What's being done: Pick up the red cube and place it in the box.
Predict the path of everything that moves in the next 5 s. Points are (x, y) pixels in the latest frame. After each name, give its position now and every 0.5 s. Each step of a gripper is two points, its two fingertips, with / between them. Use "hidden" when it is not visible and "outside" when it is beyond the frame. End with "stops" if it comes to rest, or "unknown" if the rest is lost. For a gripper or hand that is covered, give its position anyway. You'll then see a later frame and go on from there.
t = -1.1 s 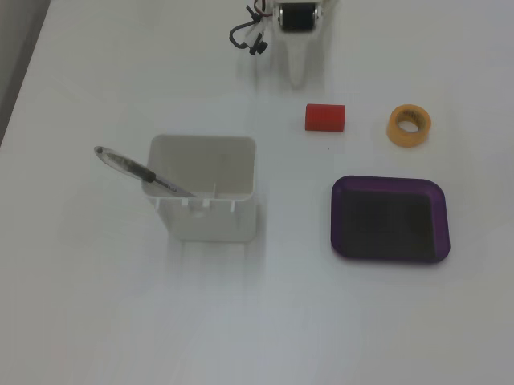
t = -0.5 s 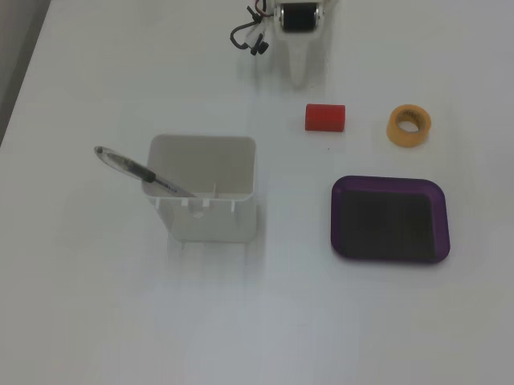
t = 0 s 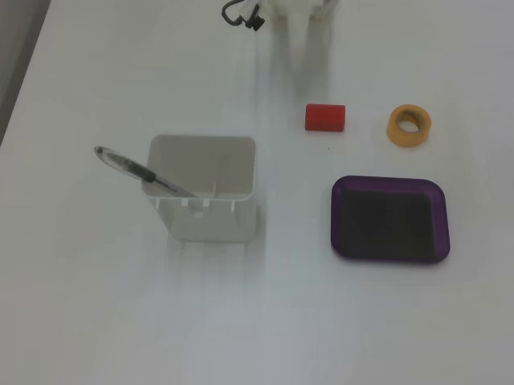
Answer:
red block: (325, 118) (325, 118) (325, 118) (325, 118) (324, 119) (336, 113) (347, 107) (403, 152) (401, 212) (389, 205) (388, 204)
gripper: (295, 62)/(296, 63) (297, 63)/(299, 82) (334, 91)/(342, 120) (334, 107)/(340, 133) (317, 114)/(319, 136) (326, 112)/(327, 119) (347, 115)/(350, 119) (403, 160)/(409, 162) (403, 212)/(408, 216) (389, 202)/(397, 208) (401, 164)/(424, 180)

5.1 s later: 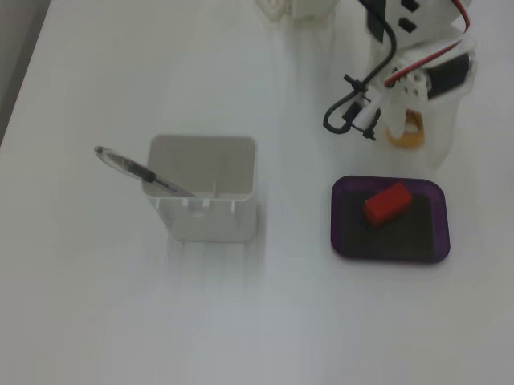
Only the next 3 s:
gripper: (403, 149)/(426, 166) (363, 56)/(383, 68) (298, 37)/(300, 48) (289, 71)/(290, 82) (290, 81)/(290, 91) (290, 79)/(291, 82) (291, 75)/(291, 75)

